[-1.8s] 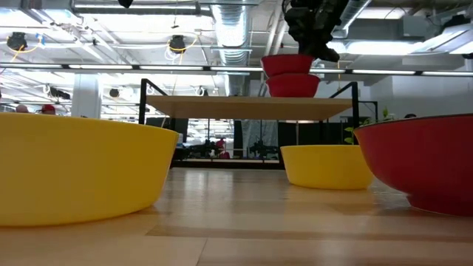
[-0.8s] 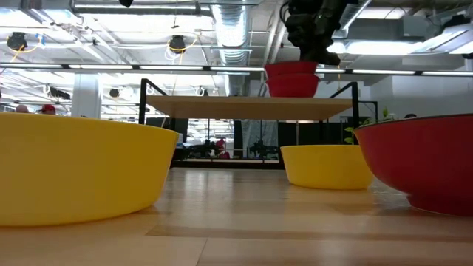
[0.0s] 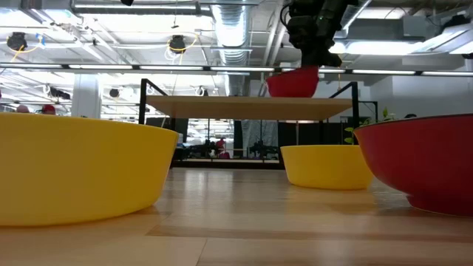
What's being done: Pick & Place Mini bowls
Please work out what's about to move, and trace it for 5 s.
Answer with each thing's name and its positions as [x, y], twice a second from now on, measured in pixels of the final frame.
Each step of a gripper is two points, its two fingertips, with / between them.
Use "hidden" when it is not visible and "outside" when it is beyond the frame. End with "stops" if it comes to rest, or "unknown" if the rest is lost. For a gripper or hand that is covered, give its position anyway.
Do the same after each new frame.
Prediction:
robot's left gripper: outside outside outside outside outside outside outside outside outside outside [100, 0]/outside
robot's right gripper: [302, 76]/[304, 78] [303, 72]/[306, 75] [308, 64]/[309, 64] [317, 69]/[318, 69] [317, 72]/[318, 72] [318, 71]/[318, 71] [357, 6]/[357, 6] outside [444, 2]/[444, 2] [433, 24]/[433, 24] [410, 34]/[410, 34]

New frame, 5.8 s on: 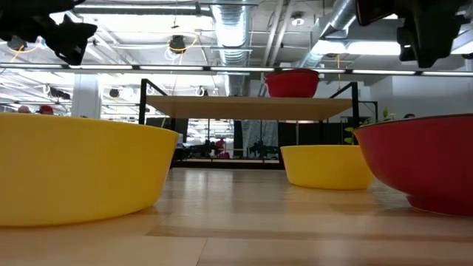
red bowl: [457, 163] [457, 163] [457, 163] [457, 163] [456, 163] [456, 163] [455, 163] [459, 162] [466, 160] [471, 96] hidden
robot's right gripper: [430, 49]/[428, 65] outside/[469, 109] [463, 110]/[457, 120] [467, 141]/[464, 151] [465, 146]/[464, 151] [460, 144]/[459, 149] [450, 142]/[448, 147] [452, 153]/[451, 163] [459, 162]/[458, 163] outside outside

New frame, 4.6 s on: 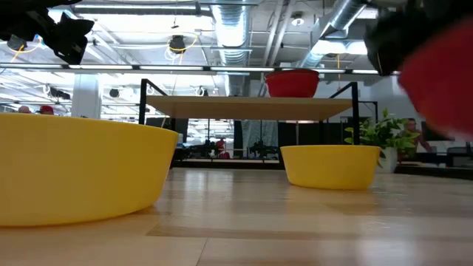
red bowl: [472, 83] hidden hidden [318, 3] [305, 16] [293, 30] [286, 40] [286, 40] [286, 40] [290, 30] [307, 20]
robot's right gripper: outside outside outside [323, 15]/[323, 15] [309, 42]/[309, 42] [296, 45]/[296, 45] [296, 52]/[296, 52] [295, 50]/[295, 50] [294, 49]/[294, 49] [297, 44]/[297, 44] [315, 39]/[315, 39]

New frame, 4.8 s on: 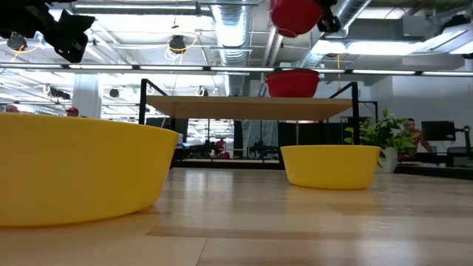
red bowl: [296, 15] [316, 30] [303, 49] [294, 55] [293, 65] [293, 69] [293, 73] [293, 75] stops
robot's right gripper: [303, 30]/[303, 30] [325, 41]/[325, 41] [312, 54]/[312, 54] [303, 63]/[303, 63] [303, 70]/[303, 70] [301, 73]/[302, 74] [302, 74]/[302, 75] [298, 73]/[299, 74] [302, 79]/[303, 80] [303, 77]/[305, 80] [300, 66]/[302, 69]

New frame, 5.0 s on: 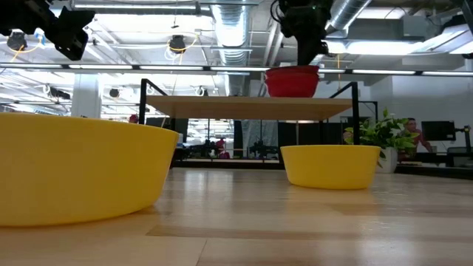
robot's left gripper: [95, 13]/outside [95, 12]/outside [95, 11]/outside [95, 11]/outside [95, 10]/outside [95, 10]/outside [95, 11]/outside [96, 14]/outside [87, 7]/outside [87, 1]/outside outside
robot's right gripper: [300, 66]/[302, 69] [292, 68]/[292, 69] [291, 82]/[291, 82] [283, 55]/[283, 55] [276, 65]/[276, 65] [275, 63]/[275, 63] [276, 45]/[276, 45] outside outside [396, 5]/[396, 5] [388, 18]/[388, 18]

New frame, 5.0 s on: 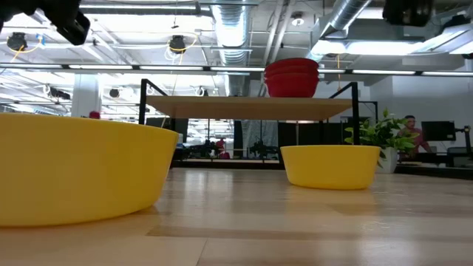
yellow bowl: [330, 167] [330, 167] [330, 167] [330, 167] [330, 167] [335, 167] [302, 106] [263, 38] [241, 4] [234, 0] [226, 0]
robot's left gripper: outside [107, 3]/outside [111, 13]/outside [113, 19]/outside [113, 19]/outside [113, 19]/outside [113, 18]/outside [113, 9]/outside outside outside outside
robot's right gripper: [388, 18]/[388, 18] [396, 64]/[399, 69] [378, 103]/[398, 112] [365, 138]/[383, 143] [359, 161]/[378, 165] [372, 167]/[374, 167] [348, 135]/[348, 135] [287, 59]/[287, 59] [267, 25]/[267, 25] [250, 12]/[250, 12] [241, 12]/[241, 12]

